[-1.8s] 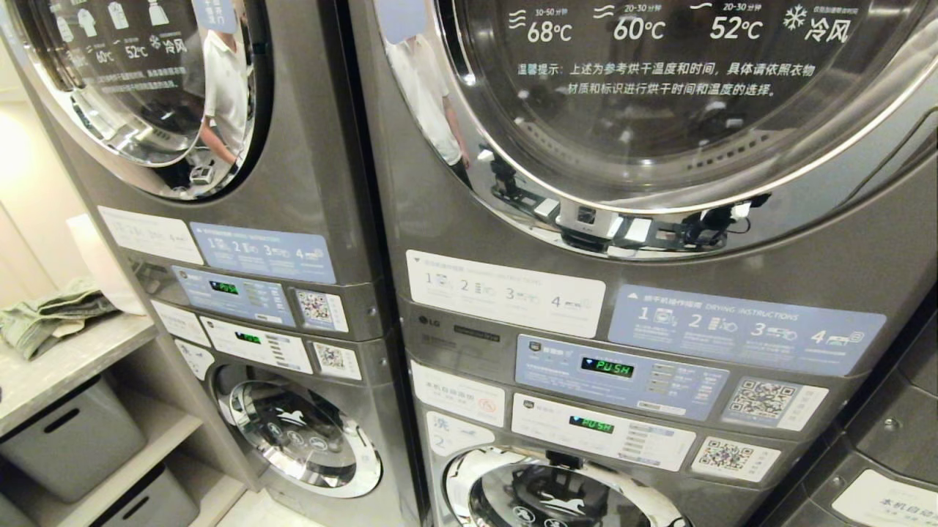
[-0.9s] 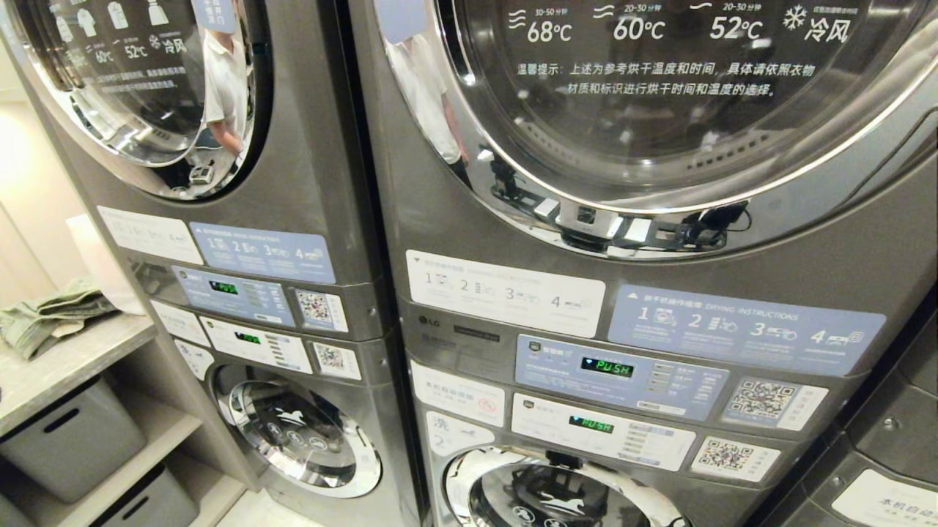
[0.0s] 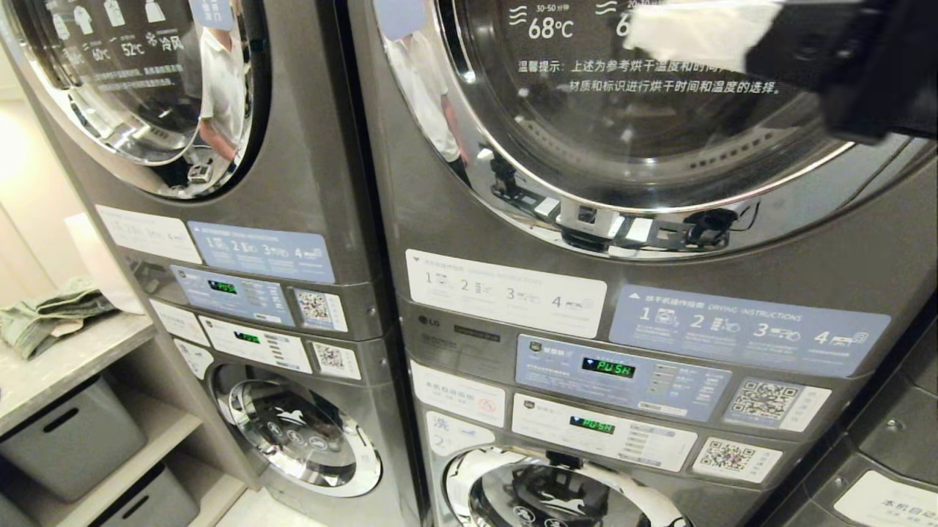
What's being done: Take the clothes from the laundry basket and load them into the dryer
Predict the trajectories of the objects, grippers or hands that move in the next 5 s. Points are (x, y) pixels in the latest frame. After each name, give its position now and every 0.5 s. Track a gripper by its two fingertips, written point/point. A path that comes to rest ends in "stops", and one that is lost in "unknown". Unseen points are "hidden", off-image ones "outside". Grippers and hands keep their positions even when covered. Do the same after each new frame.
round glass dryer door: (645, 95) (645, 95) (645, 95) (645, 95) (645, 95) (645, 95) (640, 98) (633, 103) (631, 105) (629, 106) (621, 111)
black gripper with white-taped fingers: (620, 26)/(689, 0) (407, 6)/(482, 1) (362, 47)/(454, 15) (369, 66)/(457, 35) (375, 86)/(460, 55) (370, 97)/(455, 65) (344, 92)/(440, 56) (326, 49)/(425, 16) (325, 48)/(421, 11) (332, 78)/(421, 33) (333, 113)/(424, 56)

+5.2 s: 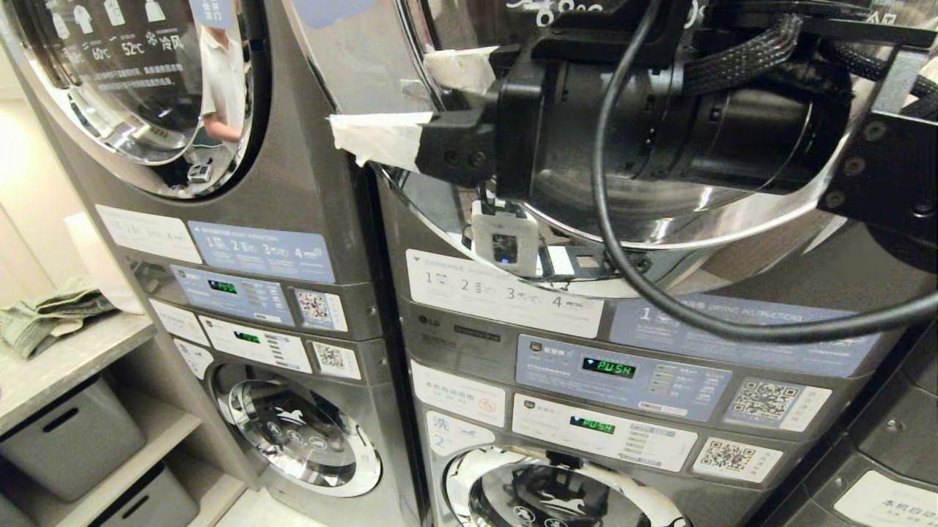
round glass dryer door: (616, 114) (607, 120) (607, 120) (607, 120) (607, 120) (607, 120) (607, 120) (607, 120) (607, 120) (600, 127) (585, 143)
black gripper with white-taped fingers: (331, 127)/(425, 64) (426, 195)/(466, 89) (421, 87)/(475, 20) (351, 90)/(445, 0) (285, 78)/(406, 0) (252, 94)/(384, 8) (244, 93)/(379, 12) (260, 39)/(393, 5) (273, 19)/(402, 0) (305, 115)/(417, 12) (368, 235)/(455, 38)

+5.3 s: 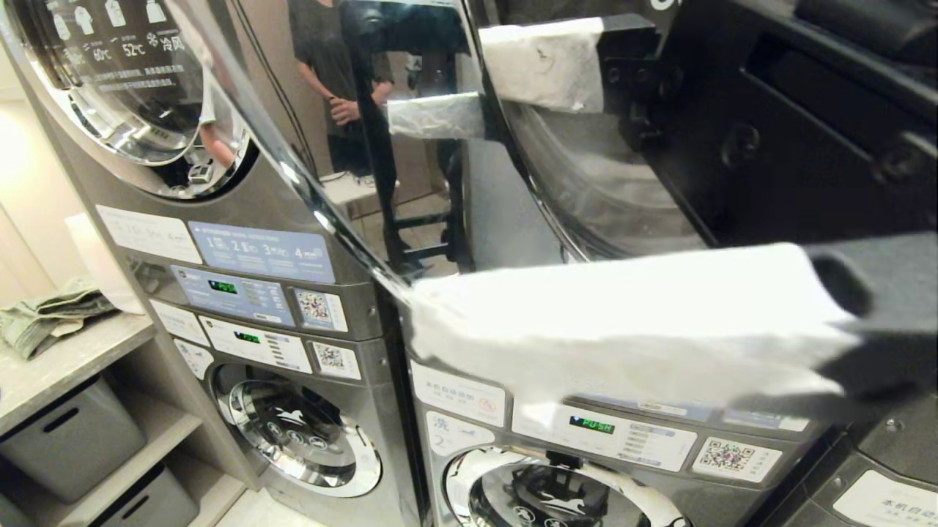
round glass dryer door: (575, 154) (556, 171) (546, 180) (542, 183) (542, 183) (542, 183) (540, 183) (457, 191) (361, 206) (328, 190) (386, 127)

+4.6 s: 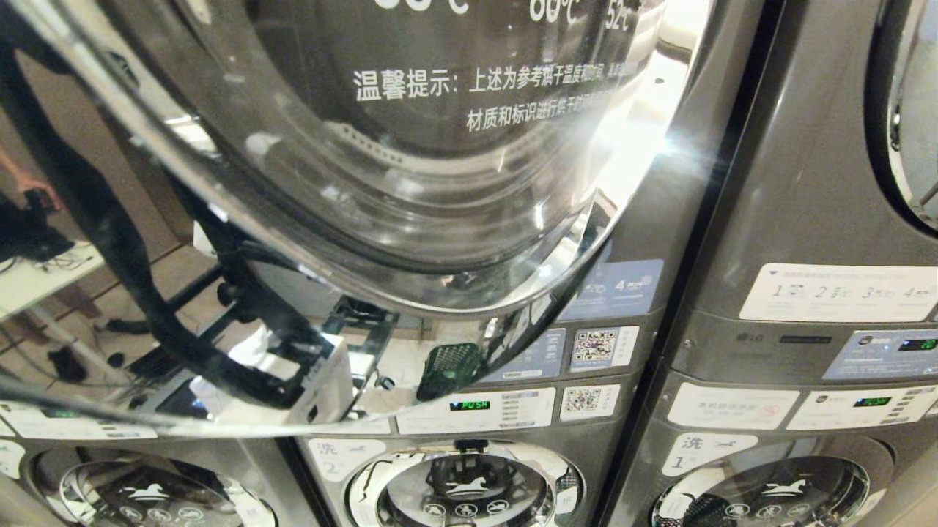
round glass dryer door: (330, 183) (399, 115) (447, 91) (450, 88) (453, 86) (436, 85) (365, 85) (274, 85) (248, 86) (227, 88) (227, 88)

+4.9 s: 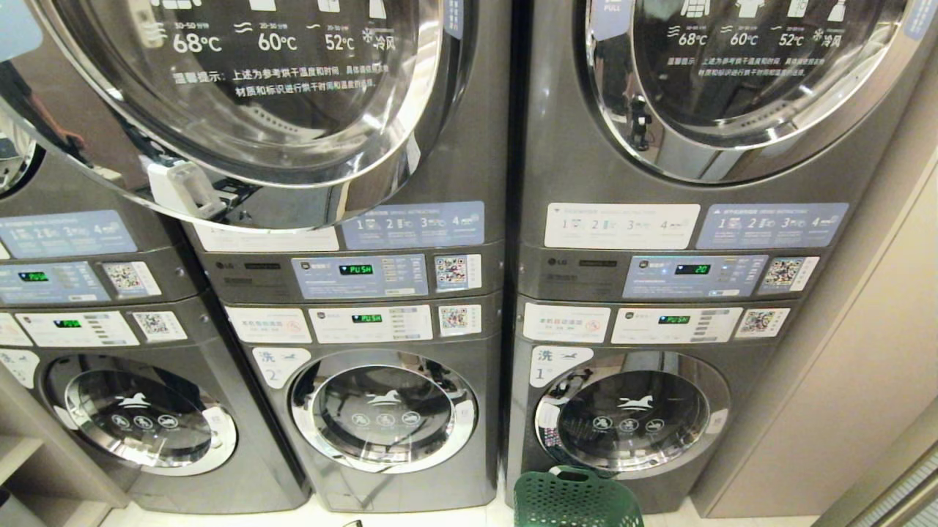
round glass dryer door: (227, 88) (227, 88) (227, 88) (227, 88) (230, 91) (279, 99) (458, 101) (632, 96) (671, 85) (671, 79) (664, 76)

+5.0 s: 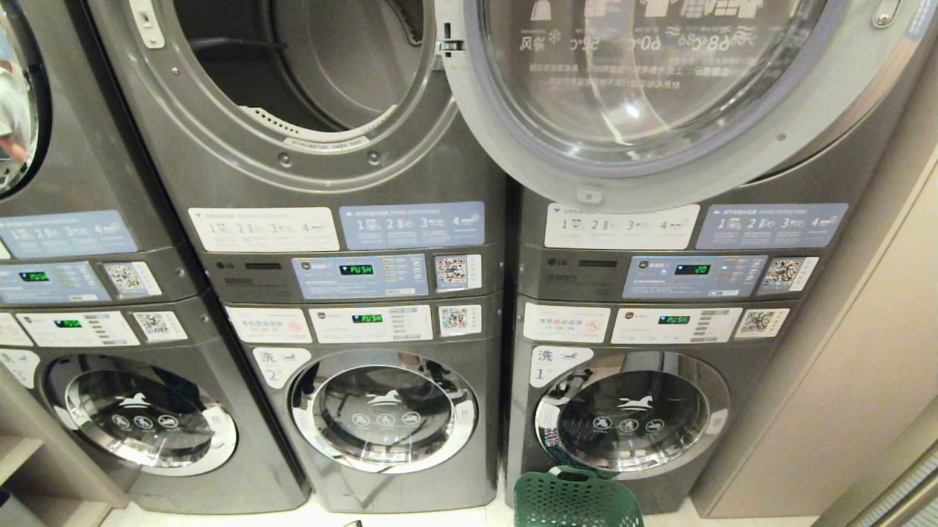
round glass dryer door: (664, 76) (664, 76) (664, 76) (664, 76) (665, 74) (666, 73) (667, 71) (670, 69) (673, 66) (676, 62) (680, 59)

